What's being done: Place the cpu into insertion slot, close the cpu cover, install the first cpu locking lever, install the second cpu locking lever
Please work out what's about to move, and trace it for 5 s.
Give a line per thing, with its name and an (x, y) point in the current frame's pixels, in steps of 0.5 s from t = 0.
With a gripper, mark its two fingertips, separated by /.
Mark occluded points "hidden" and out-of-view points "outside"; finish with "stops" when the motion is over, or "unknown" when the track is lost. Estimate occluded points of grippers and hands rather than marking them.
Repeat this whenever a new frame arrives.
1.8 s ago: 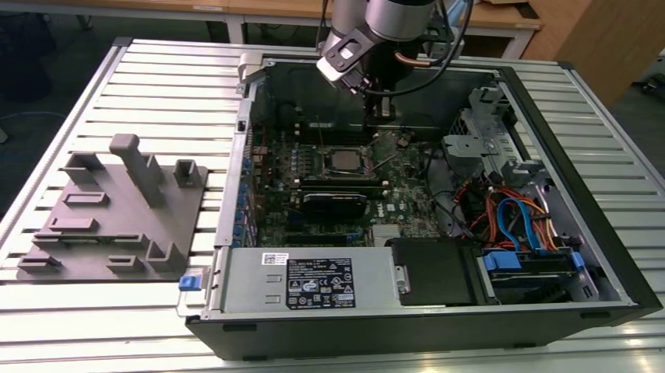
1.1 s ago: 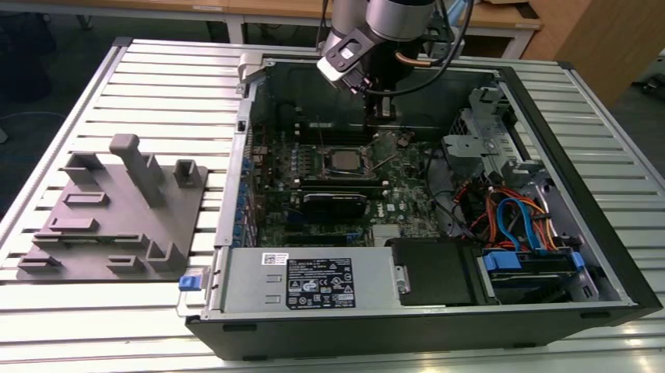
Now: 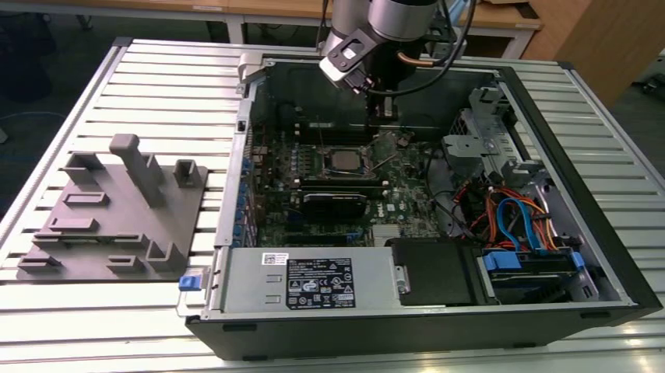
gripper: (369, 140)/(369, 140) (370, 140)/(370, 140) (372, 140)/(372, 140) (373, 140)/(373, 140) (374, 140)/(374, 140) (374, 140)/(374, 140) (374, 140)/(374, 140) (374, 140)/(374, 140) (378, 140)/(378, 140) (383, 140)/(383, 140) (385, 140)/(385, 140)

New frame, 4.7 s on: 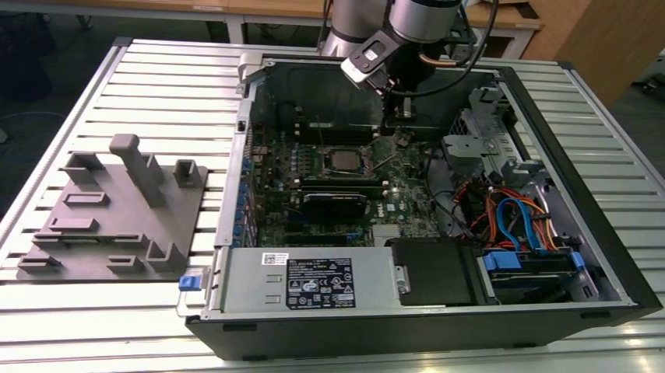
gripper: (385, 140)/(385, 140) (386, 140)/(385, 140) (386, 140)/(386, 140) (386, 140)/(386, 140) (388, 141)/(388, 141) (395, 142)/(395, 141) (401, 143)/(401, 143) (404, 145)/(404, 145) (405, 149)/(405, 149) (403, 151)/(403, 151) (395, 151)/(395, 151)

